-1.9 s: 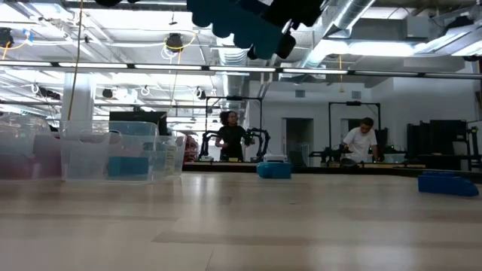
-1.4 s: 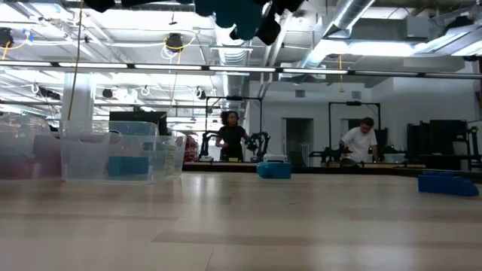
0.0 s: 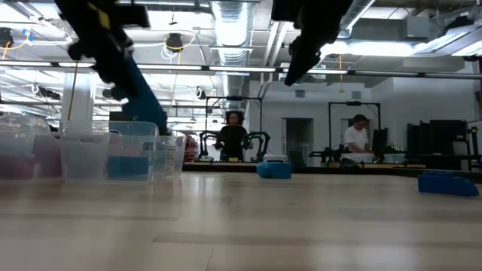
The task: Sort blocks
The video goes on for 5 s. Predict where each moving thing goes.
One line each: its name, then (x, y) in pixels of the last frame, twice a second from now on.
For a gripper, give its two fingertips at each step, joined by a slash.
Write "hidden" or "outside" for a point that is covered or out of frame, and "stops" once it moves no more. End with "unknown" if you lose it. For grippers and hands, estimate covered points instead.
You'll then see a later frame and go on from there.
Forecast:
long teal block: (139, 100) (133, 123) (127, 146) stops
small teal block: (274, 170) (274, 170) (274, 170) (275, 170) (275, 170) (275, 170) (275, 171) (274, 171) (263, 171) (243, 172) (243, 172)
teal rectangular block: (128, 166) (123, 165) (117, 164) stops
robot's left gripper: (140, 87)/(138, 89) (143, 118)/(139, 126) (156, 77)/(154, 77) (175, 43)/(180, 43) (170, 52)/(173, 54) (164, 57)/(165, 60) (160, 60)/(161, 64) stops
robot's right gripper: (295, 67)/(289, 82) (305, 81)/(298, 95) (273, 110)/(279, 110) (256, 131)/(269, 130) (256, 157)/(269, 152) (255, 176)/(271, 170) (255, 153)/(269, 147) (268, 162)/(283, 157) (266, 166)/(276, 163) (250, 152)/(255, 155) (249, 148)/(253, 145)

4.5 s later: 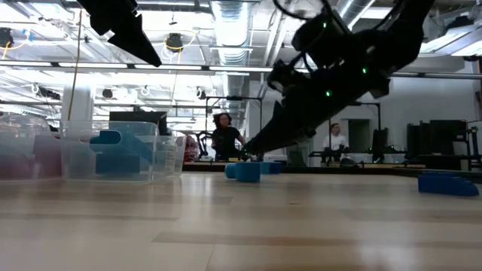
small teal block: (243, 172) (243, 172) (243, 172) (244, 172) (258, 172) (268, 172) (272, 171) (264, 150) (243, 122) (206, 128) (170, 133)
robot's left gripper: (159, 60)/(161, 64) (159, 62)/(160, 65) (159, 62)/(160, 65) (155, 65)/(156, 68) (154, 66)/(154, 70) (154, 66)/(154, 70) (152, 68)/(152, 71) (151, 69)/(151, 72) (159, 81)/(158, 88) (151, 71)/(151, 77) (127, 60)/(128, 59)
robot's right gripper: (250, 152)/(255, 155) (249, 148)/(253, 145) (233, 116)/(238, 119) (229, 153)/(232, 151) (248, 178)/(249, 173) (256, 179)/(255, 174) (259, 178)/(258, 175) (258, 173)/(257, 172) (225, 107)/(226, 108) (174, 53)/(178, 56) (128, 52)/(134, 56)

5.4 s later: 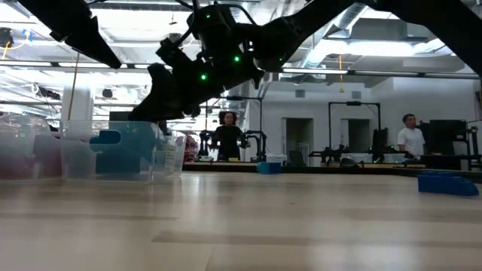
small teal block: (140, 137) (146, 150) (151, 160) stops
small teal block: (269, 168) (269, 168) (269, 168) (269, 168) (272, 167) (285, 164) (307, 162) (329, 163) stops
robot's left gripper: (119, 66)/(121, 65) (120, 66)/(122, 65) (120, 66)/(122, 66) (120, 68)/(122, 68) (121, 69)/(123, 71) (121, 69)/(123, 71) (119, 73)/(119, 74) (112, 78)/(113, 79) (110, 81)/(110, 80) (105, 91)/(104, 91) (105, 91)/(104, 91)
robot's right gripper: (130, 115)/(138, 117) (179, 87)/(190, 89) (250, 134)/(260, 132) (279, 159)/(280, 151) (269, 159)/(273, 155) (258, 163)/(266, 160) (282, 176)/(289, 174) (297, 152)/(300, 152) (316, 146)/(322, 144) (333, 152)/(338, 150) (334, 156)/(338, 155)

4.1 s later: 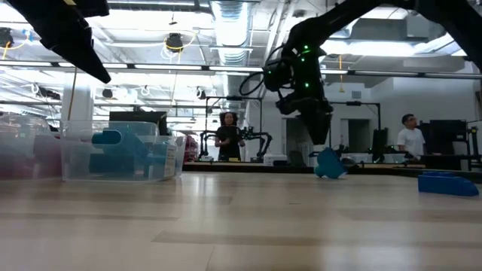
small teal block: (329, 163) (329, 163) (329, 163) (297, 141) (243, 104) (189, 68) (153, 81) (120, 121) (99, 157) stops
robot's left gripper: (110, 81)/(110, 80) (105, 91)/(104, 91) (105, 91)/(103, 91) (104, 91)/(103, 91) (105, 91)/(103, 91) (112, 86)/(110, 86) stops
robot's right gripper: (318, 146)/(324, 144) (333, 152)/(338, 150) (337, 161)/(341, 159) (330, 170)/(334, 168) (294, 150)/(296, 149) (192, 77)/(195, 82) (146, 62)/(152, 69) (125, 91)/(135, 100) (244, 114)/(246, 122) (380, 154)/(389, 152) (423, 171)/(440, 168)

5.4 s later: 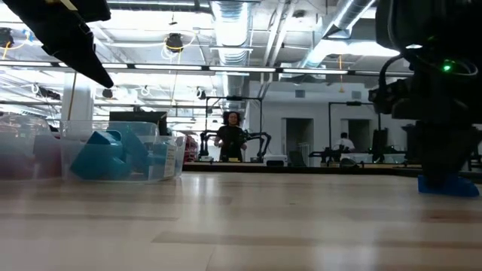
dark blue curved block: (447, 184) (393, 169) (261, 108) (243, 61) (229, 25) (228, 31) (228, 36) (229, 37) (230, 39) (230, 37) (211, 26)
robot's left gripper: (112, 86)/(113, 85) (109, 88)/(108, 88) (116, 82)/(116, 82) (185, 34)/(181, 46) (220, 23)/(225, 43) (228, 26)/(228, 56) (241, 18)/(238, 47) (245, 24)/(240, 48) (244, 28)/(241, 47) (243, 28)/(241, 43) (239, 32)/(238, 40)
robot's right gripper: (431, 187)/(444, 181) (401, 180)/(404, 180) (263, 106)/(266, 112) (226, 27)/(229, 36) (225, 15)/(228, 25) (225, 15)/(227, 26) (226, 27)/(227, 37) (229, 27)/(228, 38) (229, 29)/(229, 41) (231, 30)/(230, 51) (235, 35)/(233, 58)

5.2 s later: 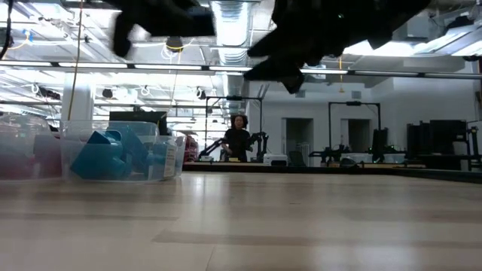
teal cube block: hidden hidden hidden hidden hidden hidden hidden hidden hidden (276, 109) (219, 58)
robot's left gripper: (221, 25)/(220, 33) outside outside outside (62, 73)/(43, 62) (67, 73)/(48, 63) (71, 74)/(53, 64) (61, 74)/(41, 63) (61, 74)/(41, 63) (103, 69)/(94, 65) (151, 60)/(155, 67)
robot's right gripper: (246, 50)/(243, 72) (269, 99)/(268, 114) (286, 112)/(285, 126) (431, 140)/(423, 138) outside outside outside outside outside/(478, 179) (255, 100)/(255, 102) (204, 25)/(207, 31)

